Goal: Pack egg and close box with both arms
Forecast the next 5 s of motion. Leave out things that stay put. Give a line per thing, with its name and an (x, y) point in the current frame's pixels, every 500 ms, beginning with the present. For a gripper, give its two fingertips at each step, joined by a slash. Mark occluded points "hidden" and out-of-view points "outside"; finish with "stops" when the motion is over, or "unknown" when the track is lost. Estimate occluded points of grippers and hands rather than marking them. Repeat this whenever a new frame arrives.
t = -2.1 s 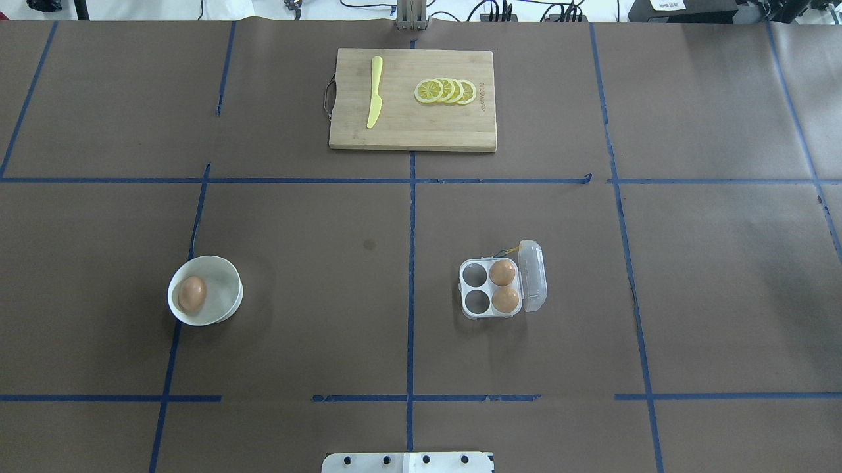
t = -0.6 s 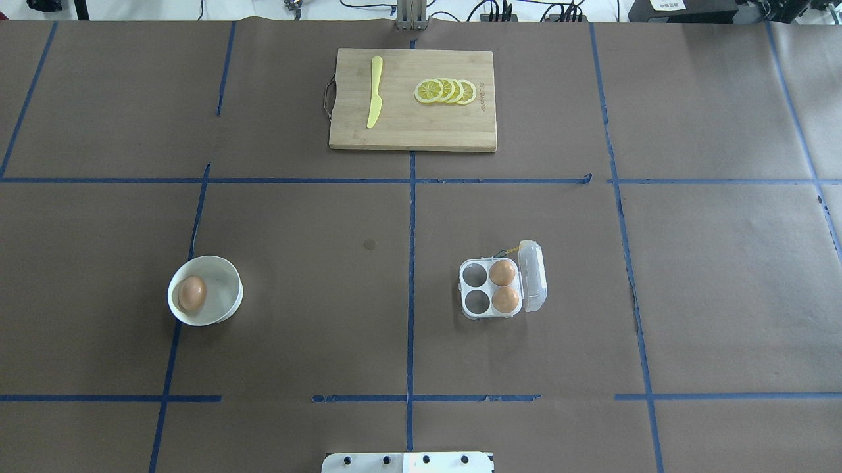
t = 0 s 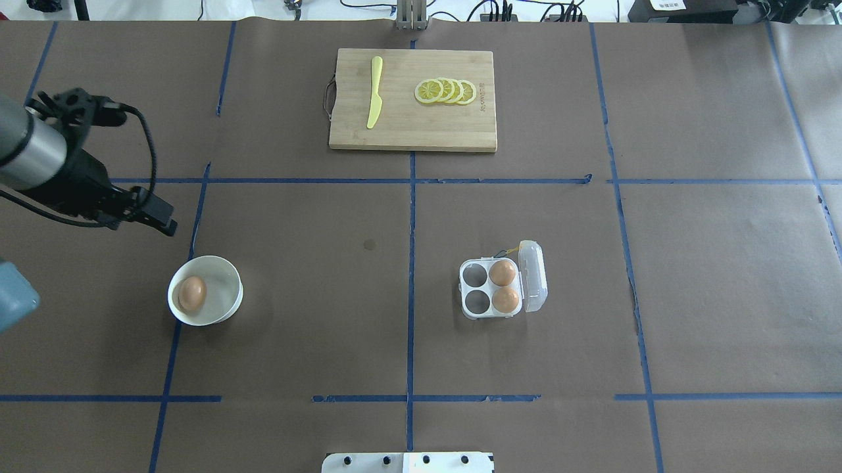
robot's left gripper: (120, 224)/(171, 230) (171, 274)/(219, 278) (169, 281)/(216, 286) (171, 287)/(215, 292) (178, 291)/(219, 296) (181, 291)/(221, 296) (181, 291)/(221, 296) (183, 290)/(223, 295) (185, 290)/(224, 295) stops

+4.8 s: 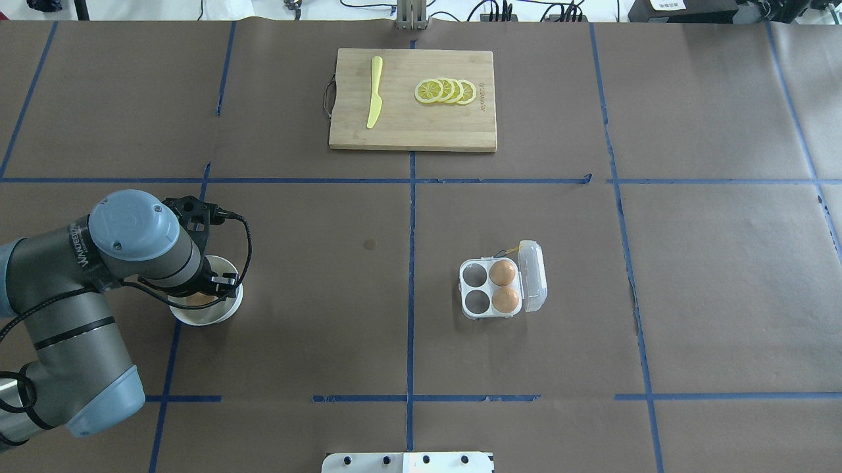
brown egg: (197, 293) (200, 291) (209, 277) (220, 261) (263, 247) (329, 250) (385, 251) (437, 264) (470, 276) (476, 282) (479, 292)
robot's left gripper: (187, 290)/(224, 294) (193, 290)/(219, 293) (192, 286)/(218, 289) (206, 259)/(234, 262) (251, 240)/(280, 243) (314, 246)/(342, 249) (390, 247)/(417, 249) (444, 266)/(470, 268) (463, 274)/(489, 277) (462, 275)/(492, 278) (451, 271)/(502, 277)

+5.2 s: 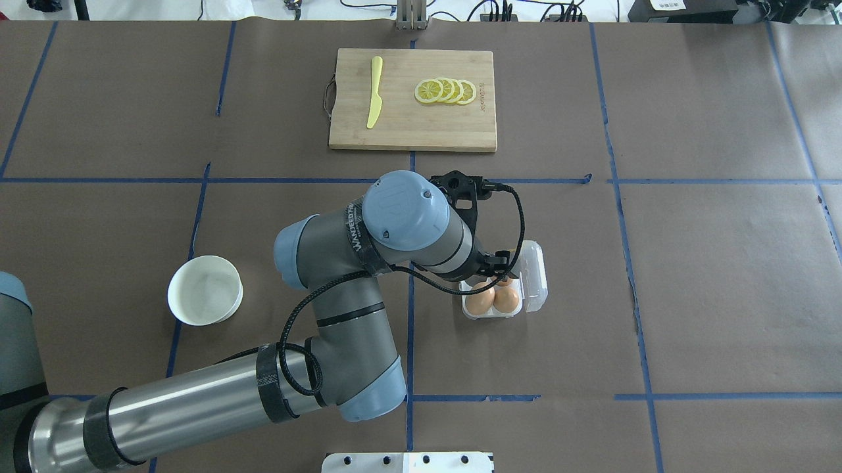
robot's left gripper: (450, 267)/(502, 272) (409, 214)/(461, 216) (317, 157)/(365, 164) (251, 121)/(297, 132) (235, 114)/(281, 126) (234, 114)/(279, 126) (233, 115)/(278, 127) (214, 114)/(258, 127) (110, 106)/(151, 127) outside/(0, 151) outside
robot's right gripper: outside (823, 162)/outside (710, 195)/(750, 197) (629, 234)/(670, 238) (589, 275)/(631, 277) (550, 288)/(593, 291) (475, 278)/(523, 285) (528, 250)/(577, 259) (700, 203)/(747, 201) outside outside

